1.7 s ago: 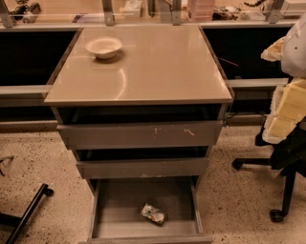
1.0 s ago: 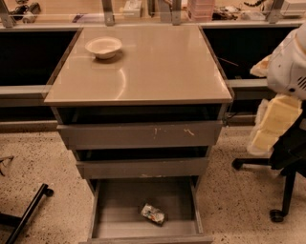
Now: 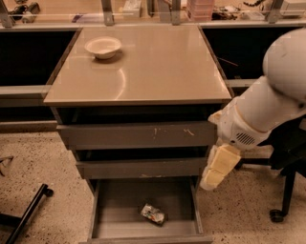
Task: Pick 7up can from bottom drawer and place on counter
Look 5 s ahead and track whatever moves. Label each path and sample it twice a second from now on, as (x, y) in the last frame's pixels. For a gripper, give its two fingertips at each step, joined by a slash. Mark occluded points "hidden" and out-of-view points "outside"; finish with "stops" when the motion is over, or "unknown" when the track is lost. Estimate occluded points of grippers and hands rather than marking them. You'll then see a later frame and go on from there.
robot gripper: (205, 187)/(209, 119) (192, 193)/(199, 128) (178, 199)/(189, 138) (164, 207)/(176, 150) (147, 221)/(160, 168) (143, 227)/(158, 180) (140, 234)/(156, 192) (139, 233)/(155, 191) (139, 228)/(158, 189) (139, 222)/(162, 187) (140, 215)/(166, 184)

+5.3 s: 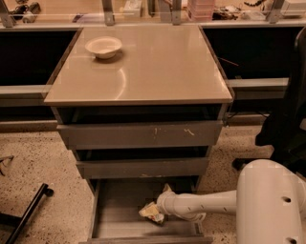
robot gripper: (140, 213)/(167, 185) (140, 215)/(167, 187) (140, 221)/(165, 192) (141, 228)/(165, 199) (138, 231)/(162, 201) (135, 230)/(157, 200) (132, 227)/(153, 197) (137, 223)/(159, 193) (141, 219)/(164, 190) (144, 221)/(166, 192) (146, 224)/(167, 195)

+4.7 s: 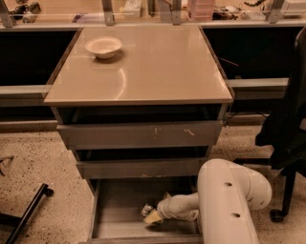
7up can: (153, 214) (153, 214) (153, 214) (153, 212) (154, 210) (153, 208) (149, 207) (153, 205) (151, 202) (146, 199) (132, 197)
robot gripper: (145, 222)/(167, 193) (146, 224)/(167, 196) (147, 224)/(166, 199) (148, 221)/(163, 203) (150, 218)/(162, 204) (149, 217)/(161, 203) (145, 217)/(156, 201) (149, 215)/(161, 201) (147, 213)/(159, 197) (140, 211)/(155, 193) (126, 211)/(143, 190)

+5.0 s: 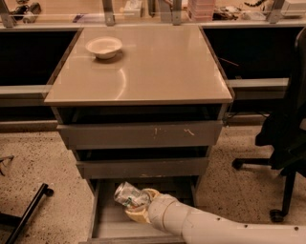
7up can: (132, 197) (132, 194) (133, 179) (135, 158) (140, 136) (138, 105) (137, 73) (135, 65) (127, 73) (125, 79) (124, 78)
robot gripper: (126, 211)/(143, 190) (126, 207)/(143, 186) (126, 192)/(144, 171) (128, 171)/(146, 150) (132, 149)/(151, 128) (131, 119)/(151, 98) (130, 90)/(151, 68) (128, 81)/(148, 60) (121, 88)/(142, 66) (121, 93)/(140, 71) (120, 92)/(139, 70)

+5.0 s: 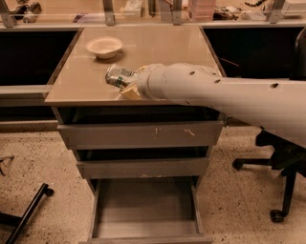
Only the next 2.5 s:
7up can: (124, 78) (129, 77) (134, 75) (137, 74) (138, 74) (150, 71)
robot gripper: (120, 92)/(139, 70) (124, 90)/(143, 70) (128, 88)/(147, 71) (131, 86)/(150, 71) (131, 86)/(151, 71) (127, 92)/(164, 64)

